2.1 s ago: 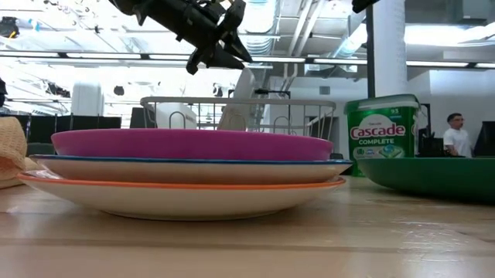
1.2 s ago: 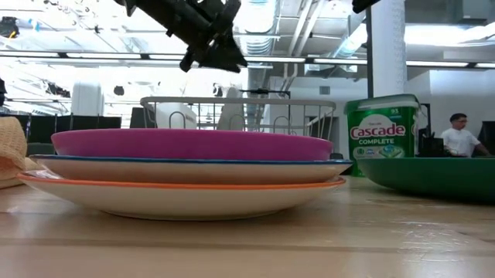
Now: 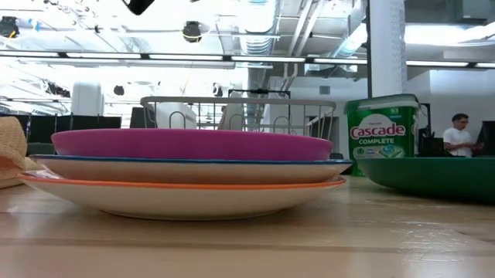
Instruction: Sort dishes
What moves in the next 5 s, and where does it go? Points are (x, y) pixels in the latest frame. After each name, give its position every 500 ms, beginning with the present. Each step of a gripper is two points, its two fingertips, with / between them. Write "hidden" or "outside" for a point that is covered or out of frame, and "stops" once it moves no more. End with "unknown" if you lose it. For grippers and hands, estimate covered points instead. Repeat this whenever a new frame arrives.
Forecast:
pink plate: (193, 150) (193, 150) (193, 150) (193, 150) (193, 150) (194, 150) (196, 150) (197, 149) (195, 145) (188, 137) (188, 139)
robot's left gripper: outside (121, 67)/(109, 55) (121, 142)/(118, 135) (122, 149)/(125, 144) (127, 146)/(130, 136) (141, 142)/(144, 130) (136, 150)/(138, 140) (138, 150)/(139, 141) (142, 150)/(141, 145) (155, 147)/(155, 147) (154, 148)/(154, 148)
robot's right gripper: outside outside (344, 9)/(345, 18) (346, 9)/(346, 18) (346, 9)/(346, 18) (346, 9)/(346, 18) (345, 8)/(345, 17) (344, 9)/(344, 18) (344, 9)/(344, 18) outside/(336, 9) (333, 13)/(329, 32)

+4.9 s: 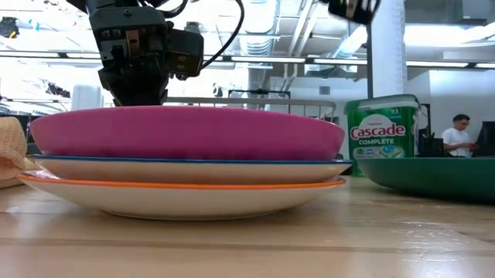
pink plate: (188, 137) (191, 146) (191, 148) (190, 146) (186, 139) (184, 140) (182, 140) (187, 138) (187, 126) (189, 113) (213, 43)
robot's left gripper: (155, 148)/(155, 147) (137, 142)/(137, 141) (143, 135)/(143, 134) (157, 125)/(157, 125) (161, 124)/(161, 123) (156, 128)/(156, 128) (144, 143)/(146, 137) (150, 126)/(153, 120) (164, 127)/(165, 118) (182, 108)/(183, 107) (201, 12)/(201, 12)
robot's right gripper: outside/(325, 8) (286, 48)/(285, 62) (306, 34)/(305, 36) (309, 131)/(309, 132) (312, 172)/(312, 172) (305, 170)/(305, 170) (297, 167)/(297, 167) (302, 171)/(302, 171) (303, 172)/(303, 172) (303, 150)/(303, 150) outside

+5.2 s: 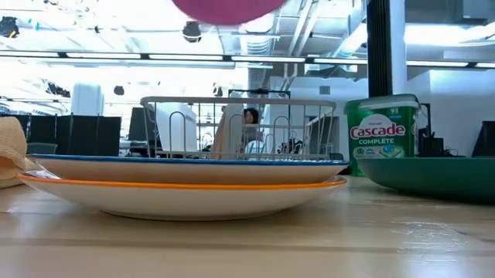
pink plate: (228, 0) (241, 0) hidden hidden hidden hidden (251, 0) hidden hidden hidden hidden

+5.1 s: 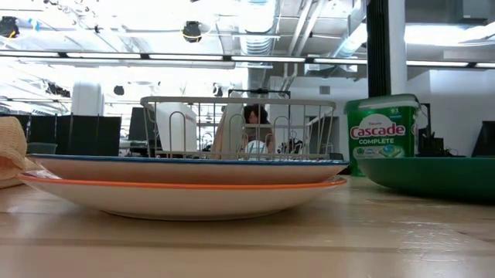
pink plate: hidden hidden hidden hidden hidden hidden hidden hidden (252, 5) (257, 16) (261, 38)
robot's left gripper: outside outside outside outside outside outside outside outside outside outside (256, 10)/(256, 12)

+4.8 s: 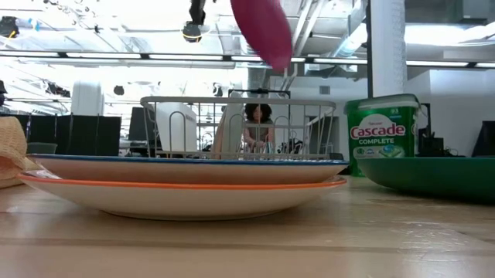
pink plate: (261, 23) (261, 59) (251, 81) (249, 97) (251, 107) (252, 116) (252, 119) (251, 123) (250, 126) stops
robot's left gripper: outside (260, 28)/(259, 30) (255, 47)/(254, 48) (254, 67)/(253, 68) (259, 87)/(258, 88) (259, 89)/(256, 91) (259, 88)/(256, 90) (265, 84)/(258, 88) (263, 79)/(250, 86) (242, 72)/(227, 77) (218, 36)/(215, 31)

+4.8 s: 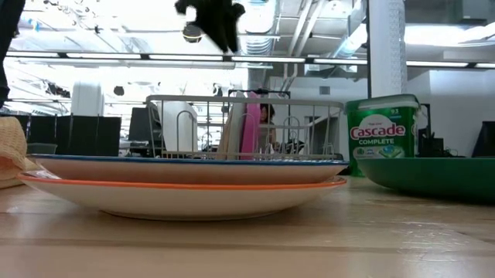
robot's left gripper: (232, 53)/(223, 54) outside outside outside outside (162, 88)/(156, 68) (146, 91)/(133, 69) (129, 89)/(108, 62) (137, 88)/(113, 65) (146, 110)/(130, 97) (115, 121)/(96, 109)
robot's right gripper: outside outside outside outside outside outside outside outside outside (336, 55)/(336, 57) (331, 54)/(333, 60)

